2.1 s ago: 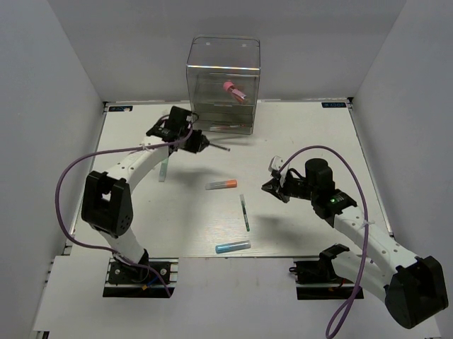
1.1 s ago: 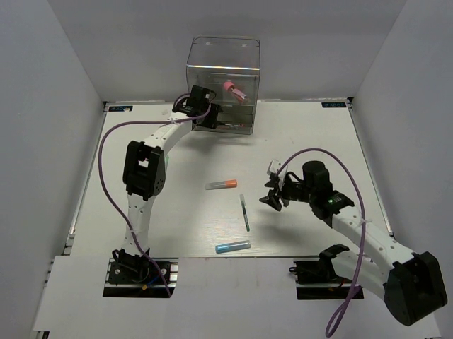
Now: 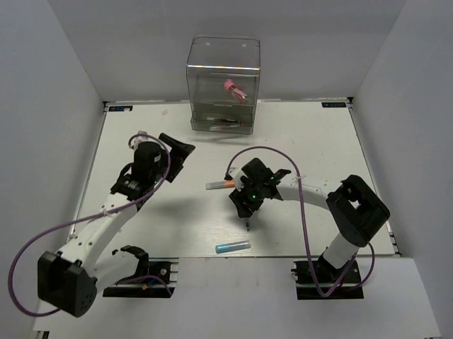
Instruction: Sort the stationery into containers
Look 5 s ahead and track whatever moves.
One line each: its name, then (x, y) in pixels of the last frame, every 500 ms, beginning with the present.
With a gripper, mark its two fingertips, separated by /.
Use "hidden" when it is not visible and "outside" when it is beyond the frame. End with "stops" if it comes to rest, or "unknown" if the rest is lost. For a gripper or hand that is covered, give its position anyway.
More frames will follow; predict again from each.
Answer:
thin dark pen: (222, 120) (222, 120) (222, 120) hidden hidden (222, 120) hidden hidden hidden (224, 105) (224, 104)
thin green pen: (245, 213) (251, 205) (256, 198) hidden hidden (224, 117) hidden hidden hidden (226, 97) (226, 97)
clear middle drawer: (222, 119) (222, 119) (222, 119) (222, 119) (222, 119) (222, 119) (222, 119) (223, 116) (224, 108) stops
robot's left gripper: (182, 164)/(193, 146) (168, 177)/(181, 159) (171, 187)/(184, 168) (171, 188)/(185, 170) (170, 190)/(184, 172) (170, 191)/(184, 173) (170, 190)/(184, 173) (172, 191)/(187, 174) (177, 186)/(192, 170) (188, 181)/(203, 166) (214, 150)/(218, 144)
robot's right gripper: (239, 216)/(246, 207) (244, 205)/(245, 204) (243, 167)/(243, 166) (221, 118)/(221, 117) (224, 116)/(225, 115) (223, 121)/(224, 119) (218, 128)/(218, 128) (225, 131)/(225, 131) (231, 123)/(231, 123) (233, 123)/(233, 123) (252, 146)/(252, 146)

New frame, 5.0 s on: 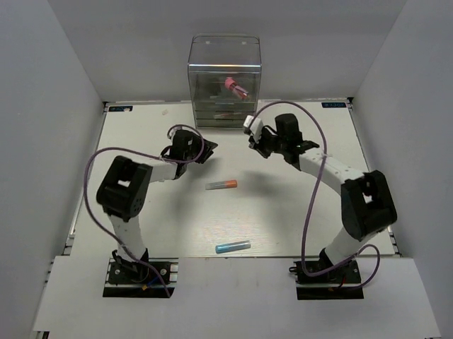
orange highlighter: (221, 185) (221, 185) (221, 185) (221, 185) (221, 185) (221, 185) (221, 185) (221, 185) (221, 185) (222, 182) (228, 156)
clear bottom drawer: (225, 115) (225, 115) (226, 114) (226, 113) (226, 116) (225, 124) stops
robot's left gripper: (213, 151)/(217, 144) (221, 132)/(224, 122) (222, 128)/(225, 119) (223, 122)/(224, 118) (224, 118)/(224, 118) (224, 128)/(224, 128) (224, 140)/(227, 130) (217, 158)/(223, 147) (184, 167)/(201, 156) (160, 185)/(180, 173) (157, 173)/(179, 167)
robot's right gripper: (250, 145)/(250, 145) (271, 156)/(272, 155) (274, 157)/(275, 157) (275, 161)/(276, 160) (275, 163)/(275, 162) (273, 165)/(275, 162) (265, 174)/(272, 161) (246, 189)/(244, 173) (227, 193)/(224, 177) (227, 186)/(227, 181) (233, 144)/(234, 138)

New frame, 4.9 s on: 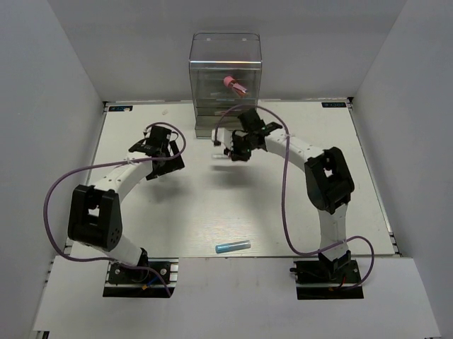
orange highlighter: (228, 156) hidden hidden hidden (236, 129) stops
green highlighter: hidden (163, 169) (163, 169) (165, 168) (166, 167) (184, 158) (202, 129) (211, 116) (214, 119) (215, 124) (216, 126)
robot's left gripper: (157, 176)/(178, 168) (157, 166)/(179, 164) (157, 167)/(178, 166) (159, 166)/(178, 165) (163, 166)/(170, 165) (181, 159)/(187, 158) (203, 129)/(204, 124) (207, 108)/(207, 103) (212, 117)/(212, 109) (214, 127)/(215, 115) (200, 137)/(208, 125)
robot's right gripper: (233, 160)/(233, 155) (233, 115)/(234, 109) (236, 126)/(239, 116) (239, 134)/(242, 123) (249, 162)/(252, 149) (252, 184)/(254, 169) (255, 179)/(255, 178) (258, 183)/(258, 181) (258, 185)/(259, 177) (257, 201)/(256, 186) (249, 230)/(241, 215)

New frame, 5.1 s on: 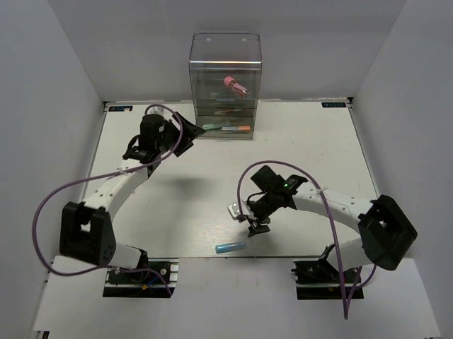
orange highlighter: (236, 129) (236, 129) (236, 129) hidden hidden hidden (236, 129) (236, 127) (236, 119) (236, 115) (236, 114)
green highlighter: (216, 126) (216, 126) (216, 126) (216, 126) (216, 126) (216, 126) (216, 126) (216, 125) (217, 117) hidden hidden
blue highlighter: (233, 246) (233, 246) (225, 235) hidden hidden hidden (231, 134) (232, 133) (232, 125) (232, 121) (232, 120)
clear bottom drawer: (225, 126) (225, 126) (225, 126) (225, 126) (225, 126) (225, 126) (225, 126) (225, 125) (226, 117) (226, 113) (226, 112)
robot's left gripper: (192, 143)/(204, 131) (162, 181)/(180, 168) (156, 186)/(174, 172) (159, 190)/(176, 176) (162, 191)/(179, 178) (174, 191)/(188, 177) (200, 159)/(204, 153) (217, 136)/(217, 136) (219, 124)/(219, 124) stops
robot's right gripper: (247, 236)/(239, 222) (238, 250)/(231, 238) (228, 233)/(226, 228) (229, 155)/(230, 150) (228, 126)/(229, 121) (233, 130)/(235, 120) (241, 133)/(241, 133) (264, 163)/(264, 163) (271, 160)/(271, 160) stops

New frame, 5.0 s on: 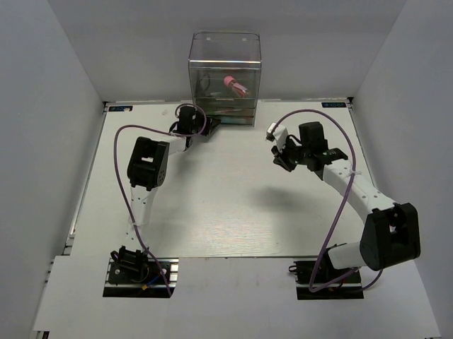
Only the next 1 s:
robot's left gripper: (219, 122)/(220, 121) (221, 121)/(221, 120) (217, 149)/(222, 139)
robot's right gripper: (274, 161)/(275, 160) (278, 166)/(279, 164) (272, 176)/(285, 159)

